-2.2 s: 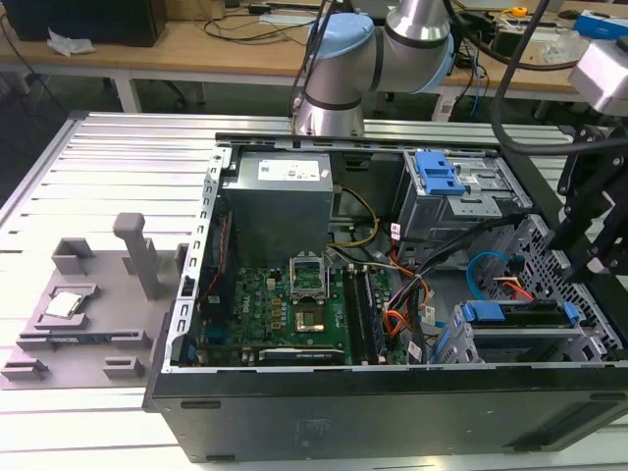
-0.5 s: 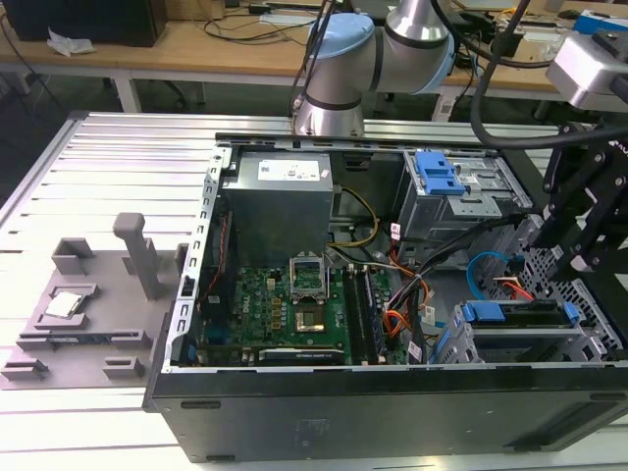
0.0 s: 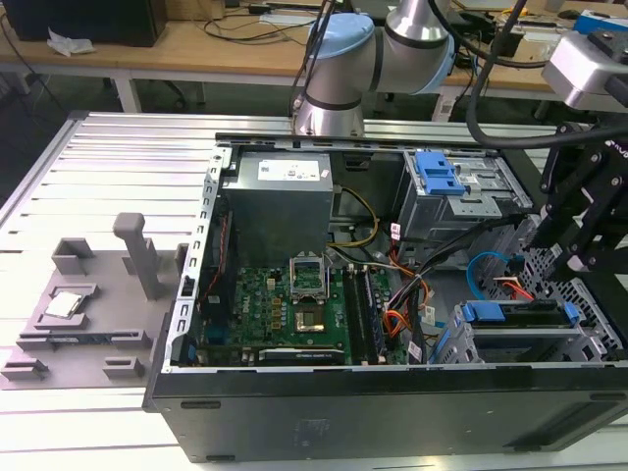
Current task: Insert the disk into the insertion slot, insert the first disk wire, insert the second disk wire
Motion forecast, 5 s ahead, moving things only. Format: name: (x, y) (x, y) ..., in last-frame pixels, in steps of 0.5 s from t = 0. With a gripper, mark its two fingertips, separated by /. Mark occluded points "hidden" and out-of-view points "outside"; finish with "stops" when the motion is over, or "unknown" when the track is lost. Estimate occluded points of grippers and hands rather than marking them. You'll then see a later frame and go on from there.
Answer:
gripper: (538, 246)/(554, 275) (536, 246)/(552, 275) (531, 241)/(547, 269) (524, 234)/(539, 261) (519, 234)/(536, 261) (509, 245)/(527, 271) (506, 251)/(525, 276) (505, 252)/(524, 278) (509, 259)/(519, 273) (512, 264)/(516, 269) (512, 264)/(516, 270)

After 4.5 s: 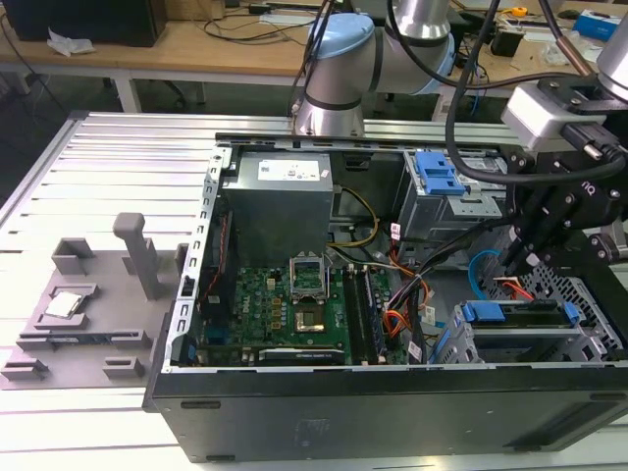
blue SATA cable: (488, 271) (488, 272) (488, 273) (490, 275) (490, 278) (492, 281) stops
gripper: (512, 264)/(516, 269) (512, 264)/(516, 270) (513, 267)/(517, 273) (516, 273)/(520, 278) (519, 279)/(523, 285) (522, 286)/(527, 292) (523, 292)/(527, 297) stops

